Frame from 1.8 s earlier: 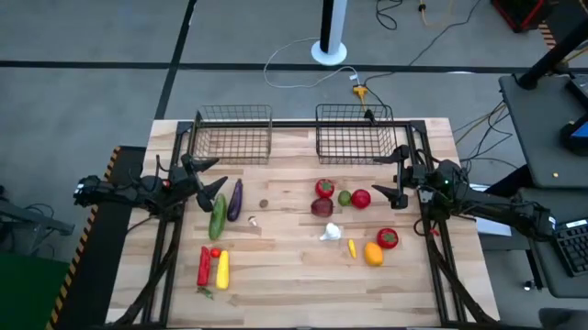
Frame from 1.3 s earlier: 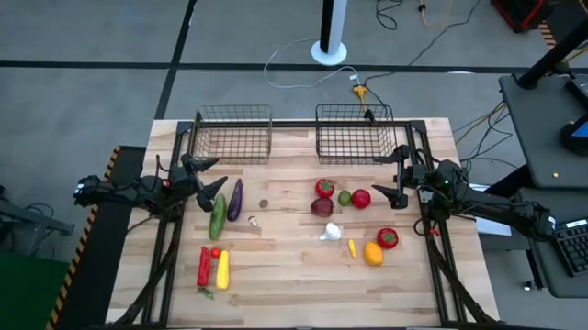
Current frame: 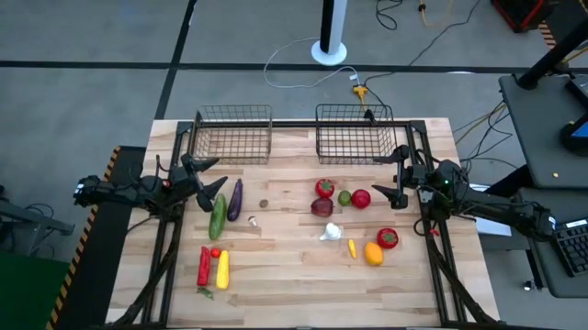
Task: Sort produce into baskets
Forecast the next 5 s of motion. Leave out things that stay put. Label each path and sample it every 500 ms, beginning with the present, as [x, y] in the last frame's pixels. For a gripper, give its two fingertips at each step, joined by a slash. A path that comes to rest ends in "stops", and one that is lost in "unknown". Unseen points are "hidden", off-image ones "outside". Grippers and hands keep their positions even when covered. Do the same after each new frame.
purple eggplant: [235, 201] [235, 201] [235, 201] [235, 201] [235, 201] [235, 201] [235, 201] [235, 201] [235, 201] [257, 189] [299, 162]
robot's left gripper: [220, 161]/[228, 178] [220, 161]/[228, 178] [219, 160]/[223, 173] [227, 169]/[226, 179] [242, 186]/[247, 197] [232, 196]/[247, 204] [228, 196]/[244, 203] [231, 196]/[244, 203] [234, 199]/[242, 203] [251, 192]/[258, 197] [311, 157]/[315, 167]
robot's right gripper: [368, 185]/[368, 163] [368, 185]/[368, 163] [369, 183]/[367, 164] [367, 174]/[366, 156] [350, 171]/[352, 155] [348, 171]/[350, 156] [348, 171]/[350, 156] [348, 171]/[350, 156] [348, 171]/[350, 156] [348, 171]/[350, 156] [356, 164]/[357, 147]

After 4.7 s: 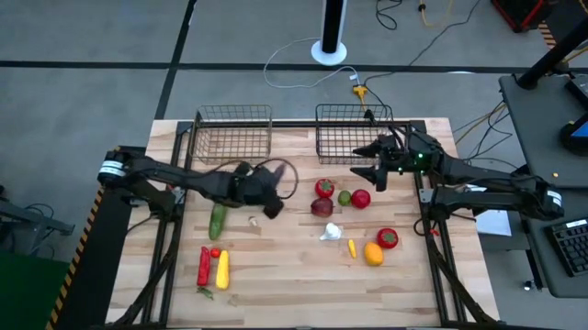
purple eggplant: [271, 182] [317, 149] [324, 130] [330, 130] [336, 128] [343, 125] [348, 128] [345, 133] [342, 137] [340, 144] [343, 146]
robot's left gripper: [272, 180]/[278, 187] [318, 144]/[322, 154] [325, 127]/[330, 135] [334, 129]/[339, 137] [335, 124]/[337, 133] [339, 123]/[342, 132] [340, 130]/[342, 139] [338, 134]/[339, 142] [337, 135]/[339, 144] [338, 133]/[340, 144] [340, 139]/[341, 150]

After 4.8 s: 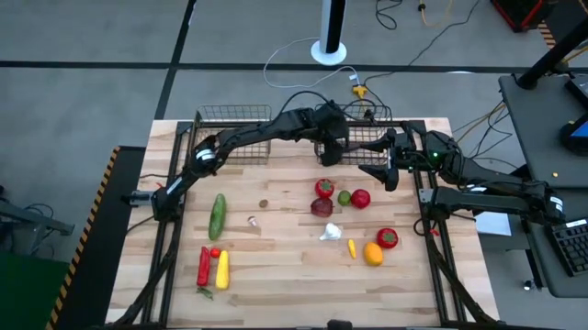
robot's left gripper: [340, 135]/[342, 147] [328, 154]/[329, 165] [290, 191]/[292, 203] [274, 205]/[275, 216] [266, 196]/[268, 208] stops
robot's right gripper: [359, 165]/[360, 147] [359, 166]/[359, 148] [358, 161]/[360, 146] [349, 180]/[351, 173] [370, 196]/[384, 186] [372, 204]/[387, 189] [370, 208]/[376, 188] [362, 209]/[368, 190] stops

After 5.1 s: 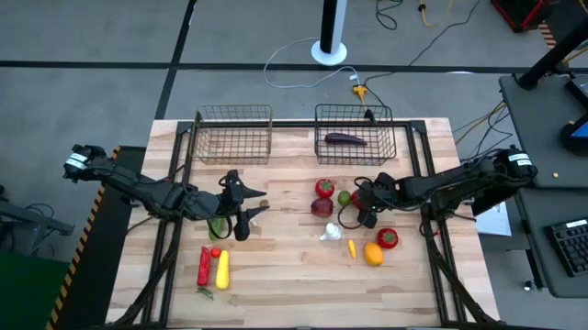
red pomegranate: [360, 199] [358, 197] [342, 196] [326, 196] [314, 196] [304, 198] [300, 199] stops
robot's left gripper: [267, 195]/[269, 206] [267, 195]/[269, 206] [268, 194]/[271, 206] [269, 192]/[271, 205] [284, 194]/[288, 216] [291, 192]/[296, 214] [292, 193]/[297, 215] [293, 191]/[298, 214] [293, 186]/[299, 210] stops
robot's right gripper: [359, 208]/[366, 194] [357, 206]/[364, 193] [338, 199]/[338, 183] [326, 206]/[321, 187] [316, 205]/[306, 191] [308, 208]/[296, 196] [304, 209]/[293, 197] stops

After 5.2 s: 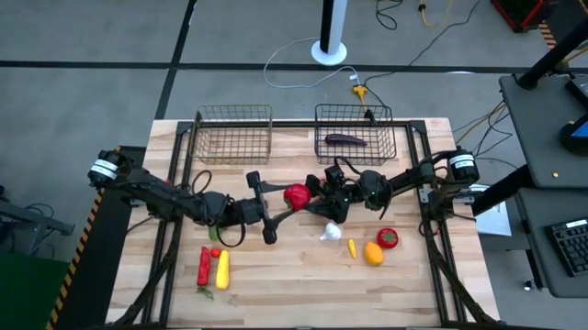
red pomegranate: [297, 196] [280, 196] [262, 199] [245, 192] [234, 156] [230, 131] [228, 126] [231, 129] [235, 135] [237, 139] [238, 141]
robot's left gripper: [291, 189]/[297, 209] [275, 189]/[282, 208] [258, 204]/[259, 223] [239, 182]/[247, 196] [227, 148]/[237, 160] [223, 122]/[234, 133] [224, 125]/[234, 134] [234, 126]/[241, 137] [234, 131]/[243, 140] [233, 135]/[243, 142] [234, 136]/[244, 144]
robot's right gripper: [301, 206]/[290, 194] [297, 207]/[289, 194] [295, 230]/[288, 208] [290, 222]/[288, 199] [291, 219]/[289, 196] stops

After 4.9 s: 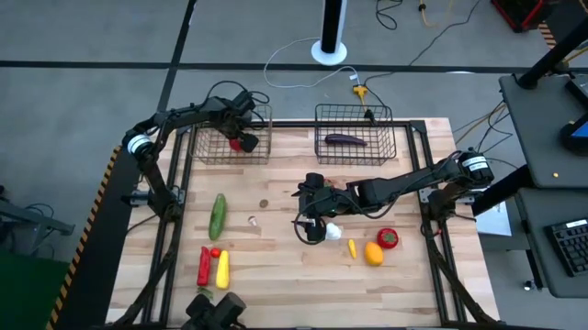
robot's left gripper: [234, 137]/[244, 145] [233, 135]/[245, 145] [232, 132]/[245, 143] [249, 170]/[258, 186] [252, 196]/[260, 216] [259, 201]/[266, 218] [261, 196]/[269, 212] [264, 198]/[272, 213] [261, 200]/[268, 211] [264, 204]/[266, 206] [279, 212]/[280, 215]

